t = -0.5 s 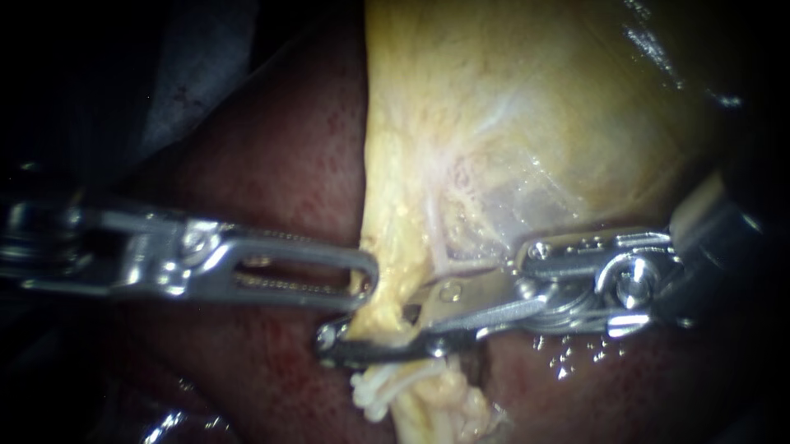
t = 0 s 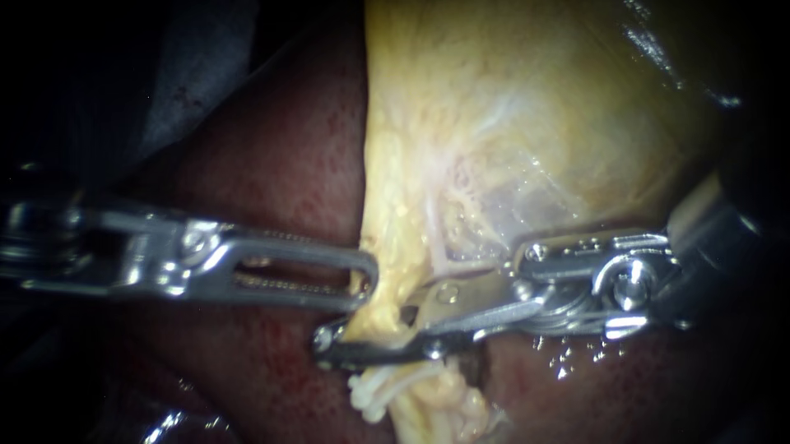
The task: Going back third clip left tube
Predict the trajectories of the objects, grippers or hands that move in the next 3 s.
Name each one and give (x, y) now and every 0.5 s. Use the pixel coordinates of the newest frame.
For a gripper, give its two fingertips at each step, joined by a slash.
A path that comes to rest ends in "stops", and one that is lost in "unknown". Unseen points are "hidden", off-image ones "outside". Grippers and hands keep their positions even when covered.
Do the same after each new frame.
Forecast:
white surgical clip: (364, 338) (363, 334) (364, 332) (367, 333) (370, 333) (381, 330) (417, 328)
yellow tissue tube (cystic duct): (395, 333) (395, 333) (395, 333) (394, 333) (394, 333) (404, 331) (434, 331)
left gripper: (377, 277)/(372, 265) (377, 277)/(372, 265) (376, 277)/(371, 264) (374, 276)/(369, 263) (374, 274)/(368, 261) (388, 269)/(382, 258) (434, 266)/(428, 255)
right gripper: (314, 333)/(315, 358) (312, 322)/(302, 381) (371, 291)/(363, 365) (470, 249)/(472, 325) (560, 207)/(571, 284) (604, 179)/(616, 255) (601, 185)/(616, 264)

